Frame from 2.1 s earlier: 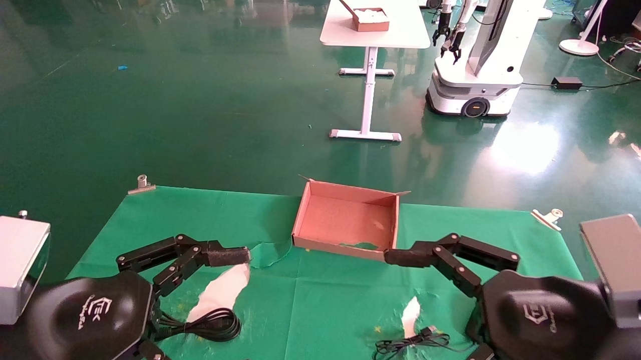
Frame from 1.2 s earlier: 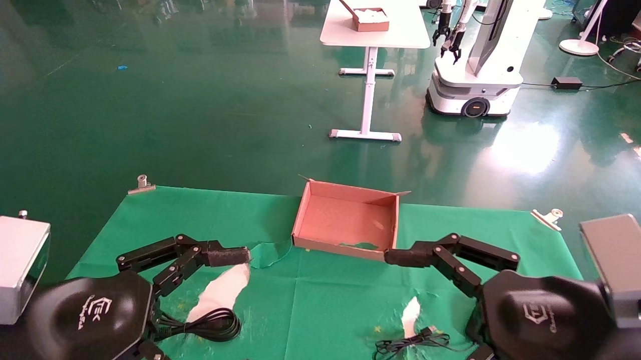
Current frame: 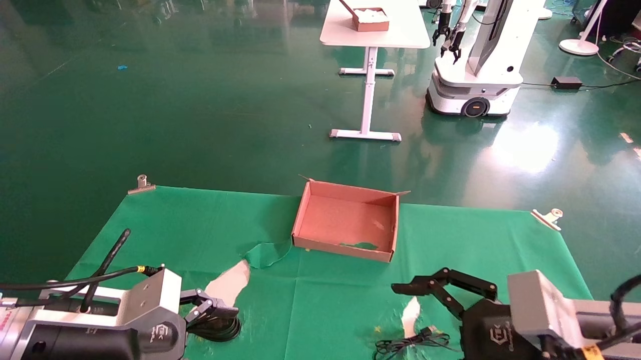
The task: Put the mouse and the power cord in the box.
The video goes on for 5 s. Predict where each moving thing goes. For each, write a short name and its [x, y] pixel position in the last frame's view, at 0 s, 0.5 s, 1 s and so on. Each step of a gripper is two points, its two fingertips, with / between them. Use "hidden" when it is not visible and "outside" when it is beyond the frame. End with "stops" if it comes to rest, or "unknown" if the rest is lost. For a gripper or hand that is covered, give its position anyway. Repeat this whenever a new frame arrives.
black coiled power cord: [202, 325] [202, 325] [202, 325] [202, 325] [202, 325] [203, 324] [203, 322] [203, 320] [203, 312] [212, 290] [292, 237]
black wired mouse: [486, 320] [486, 320] [486, 320] [486, 320] [486, 320] [486, 320] [486, 320] [486, 320] [486, 320] [485, 319] [495, 300]
robot's left gripper: outside/[234, 326] outside/[228, 323] [193, 352]/[198, 308] [187, 337]/[192, 297] [187, 336]/[192, 296] [187, 336]/[192, 296] [188, 334]/[193, 297] [190, 330]/[194, 302] [193, 322]/[195, 310] [201, 306]/[202, 299] [285, 235]/[285, 229]
robot's right gripper: [391, 359]/[398, 289] outside/[396, 293] outside/[404, 298] outside/[407, 328] outside/[412, 314] [414, 343]/[410, 300] [416, 341]/[412, 300] [412, 337]/[409, 305] [409, 328]/[408, 313] [414, 309]/[414, 305] [460, 235]/[460, 232]

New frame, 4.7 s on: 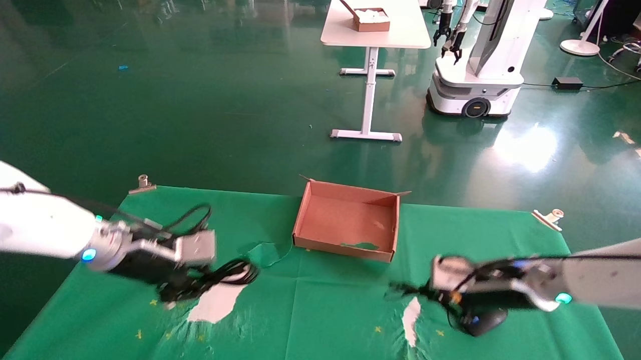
black coiled power cord: [217, 277] [343, 211] [344, 221] [346, 231] [348, 239] stops
black wired mouse: [484, 318] [503, 288] [479, 263] [456, 238] [432, 219] [409, 221] [386, 224] [368, 226] stops
robot's left gripper: [224, 279]/[225, 273] [315, 223]/[316, 217] [327, 220]/[329, 214] [325, 220]/[328, 211] [262, 214]/[264, 192] [214, 229]/[217, 197] [212, 230]/[215, 196] [213, 230]/[216, 196] [214, 230]/[216, 196] [239, 257]/[237, 222] [278, 283]/[268, 246]
robot's right gripper: [426, 282]/[426, 278] [485, 220]/[486, 218] [515, 214]/[516, 211] [489, 193]/[490, 190] [415, 151]/[416, 148] [359, 176]/[359, 173] [360, 190]/[360, 186] [358, 194]/[360, 181] [353, 206]/[363, 179] [357, 217]/[375, 179] [368, 247]/[386, 197]

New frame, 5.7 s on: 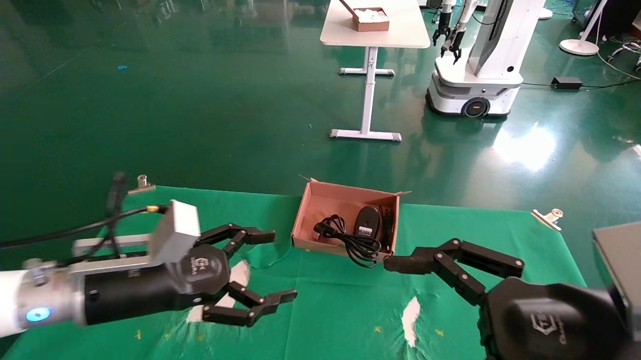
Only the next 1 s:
robot's left gripper: [288, 292]/[275, 244] [253, 339]/[248, 260] outside/[236, 275]

